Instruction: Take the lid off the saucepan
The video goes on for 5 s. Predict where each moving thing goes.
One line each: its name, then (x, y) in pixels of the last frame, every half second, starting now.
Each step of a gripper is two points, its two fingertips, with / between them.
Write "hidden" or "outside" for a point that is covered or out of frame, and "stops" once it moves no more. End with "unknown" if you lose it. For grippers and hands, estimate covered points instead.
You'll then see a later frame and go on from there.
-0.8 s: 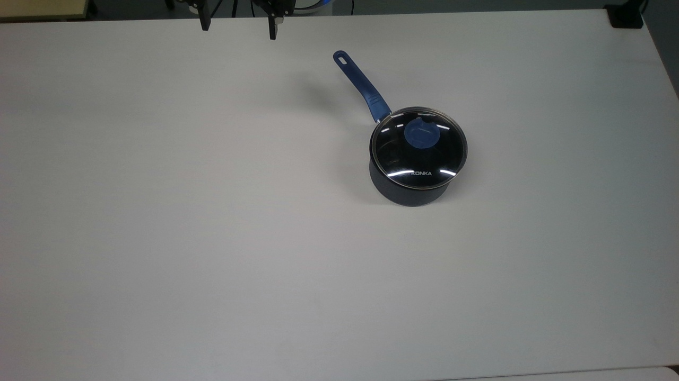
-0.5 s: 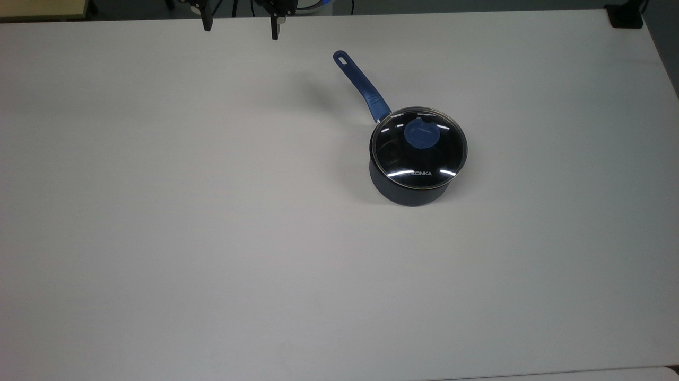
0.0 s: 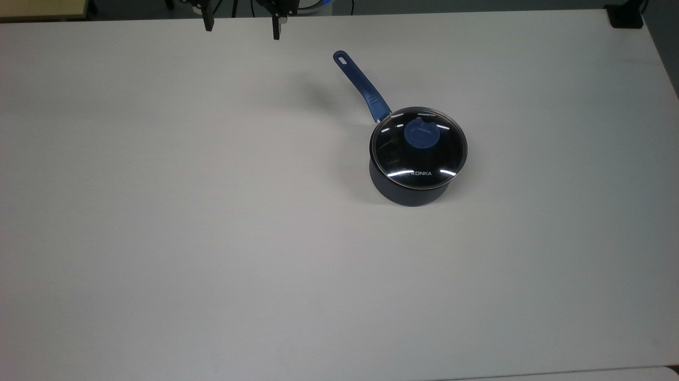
glass lid with blue knob: (419, 147) (419, 147) (419, 147) (419, 147) (421, 148) (426, 149) (425, 143) (365, 114) (280, 104) (252, 119) (245, 135)
gripper: (213, 28)/(273, 35) (222, 40)/(282, 38) (300, 65)/(355, 59) (384, 96)/(435, 103) (407, 128)/(454, 144) (413, 140)/(450, 152) (420, 142)/(447, 150) (359, 106)/(388, 110) (263, 97)/(292, 94) (238, 136)/(263, 134) (228, 139)/(263, 137)

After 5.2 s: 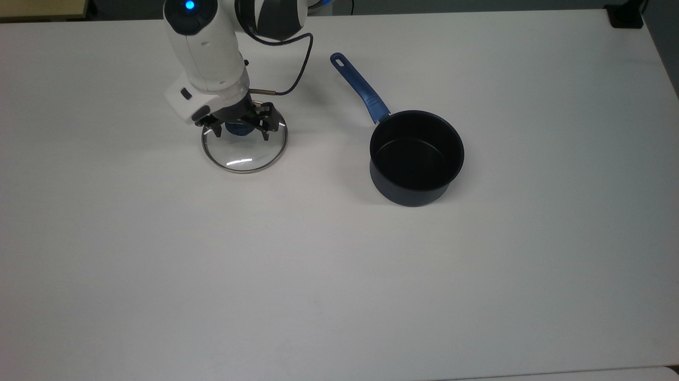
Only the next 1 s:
gripper: (223, 137)/(266, 140) (195, 54)/(246, 69) (185, 2)/(240, 12)

